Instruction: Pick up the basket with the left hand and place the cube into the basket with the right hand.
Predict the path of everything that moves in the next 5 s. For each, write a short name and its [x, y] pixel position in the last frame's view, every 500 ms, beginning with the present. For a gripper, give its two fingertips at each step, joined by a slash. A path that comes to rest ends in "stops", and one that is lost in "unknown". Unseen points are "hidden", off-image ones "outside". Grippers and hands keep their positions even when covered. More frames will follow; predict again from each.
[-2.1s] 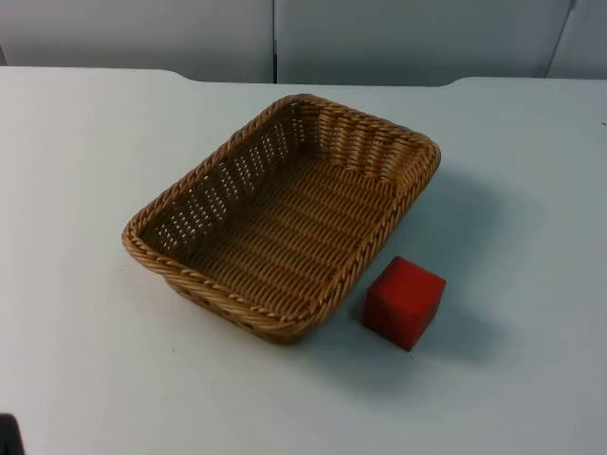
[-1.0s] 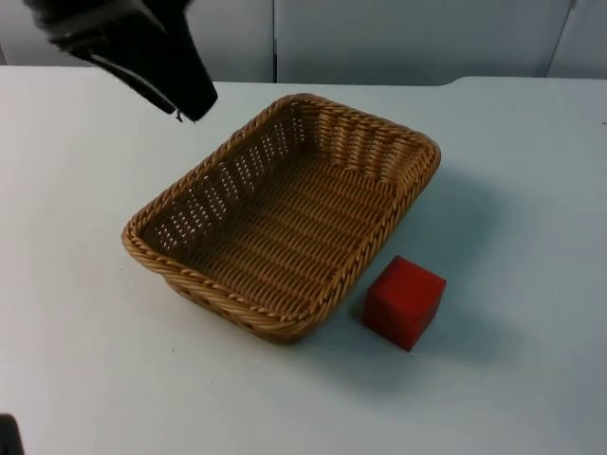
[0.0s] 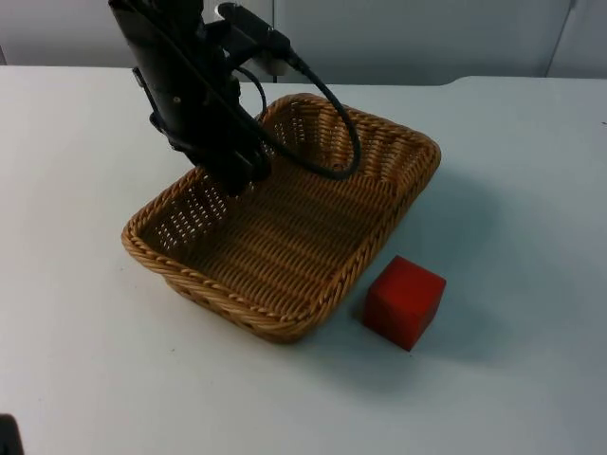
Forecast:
brown wicker basket: [282, 216] [279, 211] [276, 205] [245, 129] [252, 108] [238, 103] stops
left gripper: [235, 194]/[205, 178] [227, 189]/[205, 177] [219, 184]/[206, 176] [190, 90]/[178, 84] [194, 69]/[181, 64] [180, 68]/[167, 64] stops

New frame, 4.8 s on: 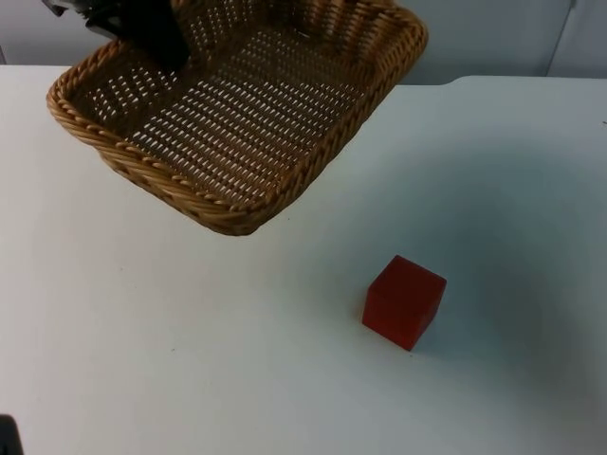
brown wicker basket: [236, 102] [236, 102] [236, 102] [241, 83] [240, 57] [238, 42] [236, 61] [231, 87] [237, 82] [236, 87] [238, 95]
red cube: [404, 302] [404, 302] [404, 302] [389, 304] [424, 134] [437, 61] [372, 45] [300, 68] [264, 42] [263, 97] [263, 126]
left gripper: [178, 68]/[166, 64] [178, 68]/[166, 64] [178, 68]/[166, 64] [180, 52]/[168, 48] [178, 30]/[166, 26] [174, 20]/[162, 16] [182, 40]/[170, 36] [184, 65]/[172, 63] [190, 64]/[177, 61] [188, 65]/[176, 62] [187, 70]/[175, 67]
right gripper: outside [424, 275]/[437, 229] [363, 321]/[366, 276] [376, 347]/[379, 302] [413, 189]/[419, 138] [426, 118]/[433, 65] [361, 107]/[375, 51] [292, 135]/[307, 76] [252, 104]/[268, 47] [237, 118]/[250, 58] [230, 120]/[242, 63]

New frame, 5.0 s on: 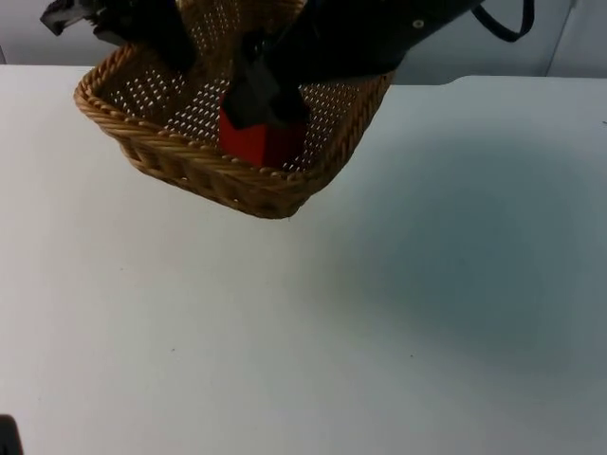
brown wicker basket: [238, 95] [249, 155] [249, 155] [250, 155] [261, 149] [269, 181] [281, 207] stops
red cube: [263, 126] [263, 187] [265, 185] [266, 184] [280, 174] [284, 207] [267, 241] stops
left gripper: [187, 70]/[175, 67] [193, 136]/[180, 132] [193, 136]/[181, 133] [194, 136]/[182, 133] [205, 135]/[192, 132] [214, 169]/[201, 166] [243, 163]/[195, 180] [220, 52]/[201, 57] outside outside outside
right gripper: [230, 120]/[242, 63] [211, 26]/[223, 0] outside outside outside outside outside outside outside outside outside

